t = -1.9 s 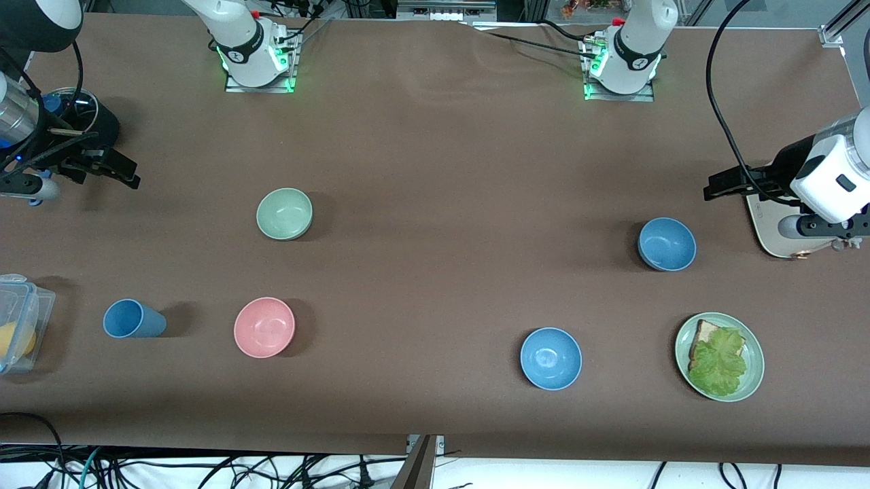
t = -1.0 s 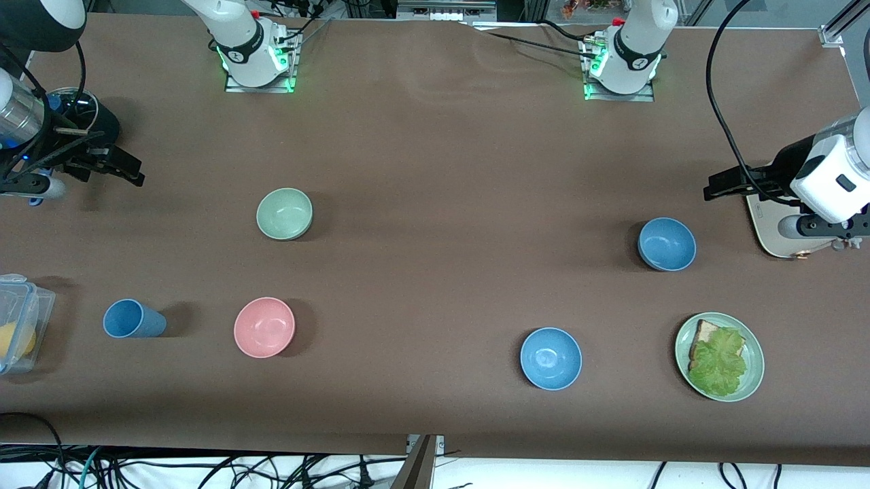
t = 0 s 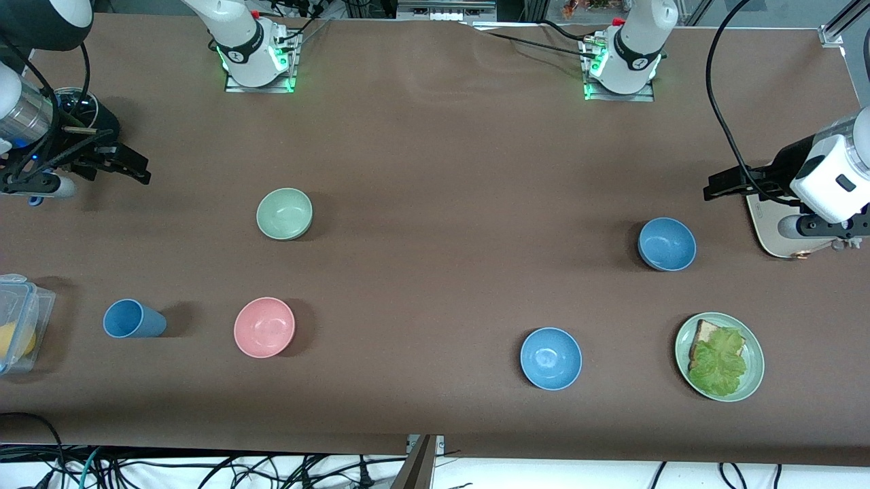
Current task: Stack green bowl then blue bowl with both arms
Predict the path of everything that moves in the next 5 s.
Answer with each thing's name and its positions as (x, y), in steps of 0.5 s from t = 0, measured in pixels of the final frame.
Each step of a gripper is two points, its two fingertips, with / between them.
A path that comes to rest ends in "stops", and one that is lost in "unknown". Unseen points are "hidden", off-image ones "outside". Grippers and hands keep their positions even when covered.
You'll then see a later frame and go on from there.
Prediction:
green bowl: (284, 213) (284, 213) (284, 213) (284, 213) (284, 213) (284, 213) (285, 214) (285, 211) (330, 204) (416, 206) (450, 216)
robot's left gripper: (707, 194)/(757, 194) (707, 194)/(757, 194) (707, 194)/(757, 194) (706, 194)/(757, 194) (706, 194)/(756, 194) (706, 194)/(756, 194) (706, 194)/(756, 194) (705, 194)/(756, 194) (705, 195)/(755, 195) (703, 200)/(752, 199) (696, 209)/(743, 207)
robot's right gripper: (97, 176)/(146, 180) (99, 173)/(148, 176) (95, 173)/(144, 176) (125, 180)/(170, 183) (192, 198)/(232, 198) (240, 223)/(275, 222) (257, 226)/(275, 226) (259, 219)/(262, 219) (292, 203)/(295, 203) (404, 202)/(406, 202) (429, 217)/(431, 217)

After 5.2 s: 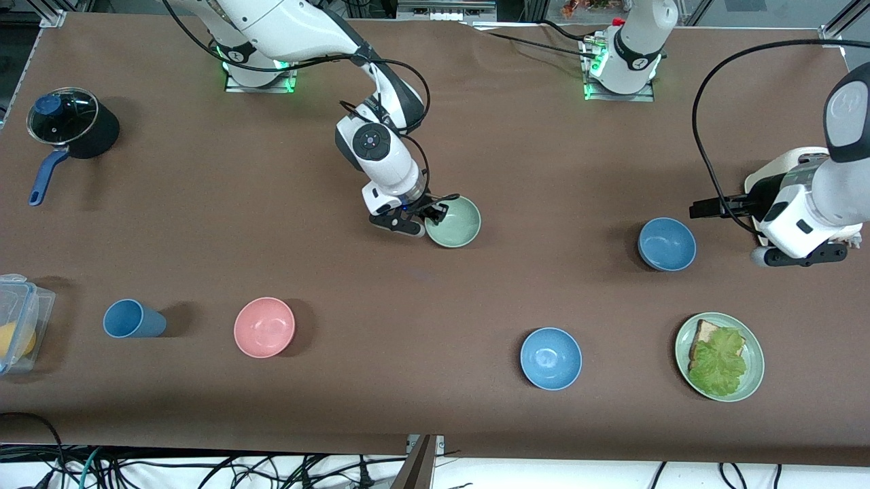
blue bowl: (667, 244) (667, 244) (667, 244) (667, 244) (667, 245) (650, 246) (583, 239) (516, 232) (461, 225) (453, 221) (453, 220)
robot's left gripper: (692, 213)/(737, 209) (691, 242)/(730, 241) (683, 246)/(718, 246) (674, 246)/(706, 247) (678, 243)/(689, 245) (687, 248)/(689, 248) (603, 240)/(605, 240) (516, 221)/(518, 221) (487, 221)/(489, 221) (477, 216)/(479, 216) (464, 224)/(494, 222)
robot's right gripper: (427, 219)/(437, 221) (385, 214)/(421, 222) (230, 215)/(274, 216) (106, 196)/(159, 194) (87, 185)/(139, 184) (87, 177)/(138, 178) (87, 180)/(137, 181) (89, 179)/(139, 179) (85, 175)/(136, 176) (81, 178)/(133, 178) (77, 189)/(128, 191)

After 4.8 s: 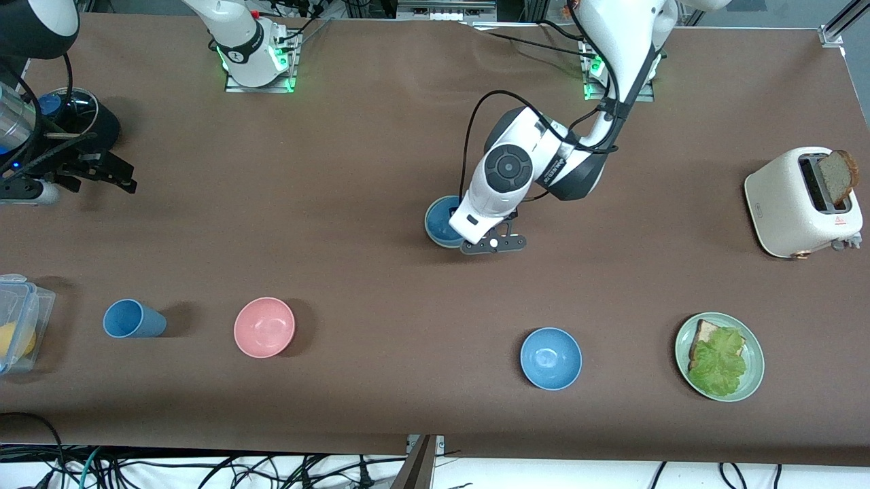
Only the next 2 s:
robot's left gripper: (467, 221)/(486, 220) (501, 237)/(545, 233) (643, 231)/(692, 232) (703, 216)/(754, 218) (712, 214)/(762, 215)

